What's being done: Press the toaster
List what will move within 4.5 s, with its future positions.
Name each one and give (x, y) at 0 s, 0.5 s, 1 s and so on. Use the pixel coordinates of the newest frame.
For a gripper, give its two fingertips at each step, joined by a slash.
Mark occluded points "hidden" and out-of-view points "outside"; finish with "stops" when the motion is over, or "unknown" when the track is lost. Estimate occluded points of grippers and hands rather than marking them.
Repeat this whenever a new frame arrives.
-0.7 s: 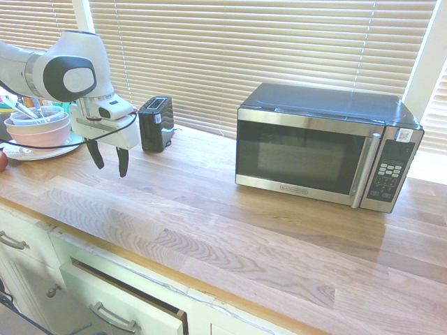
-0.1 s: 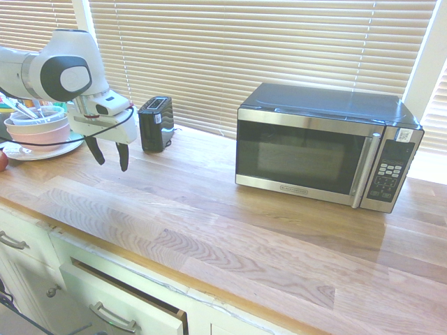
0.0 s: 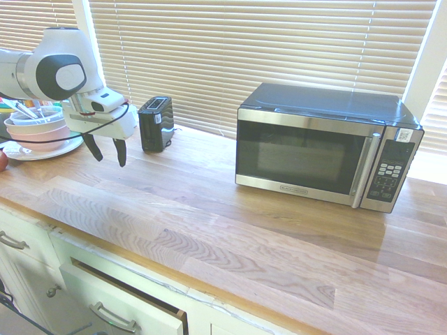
black toaster lever: (147, 117) (147, 117) (147, 117) (147, 117) (147, 117) (147, 117) (147, 117) (147, 117) (149, 127) (151, 137)
gripper: (124, 162)/(102, 157) (139, 129)/(119, 129) (149, 108)/(130, 110) (158, 104)/(141, 106) (157, 103)/(142, 104) (152, 106)/(144, 106) (150, 109)/(149, 109) (147, 110)/(147, 110) (147, 118)/(147, 118) (153, 130)/(153, 130)

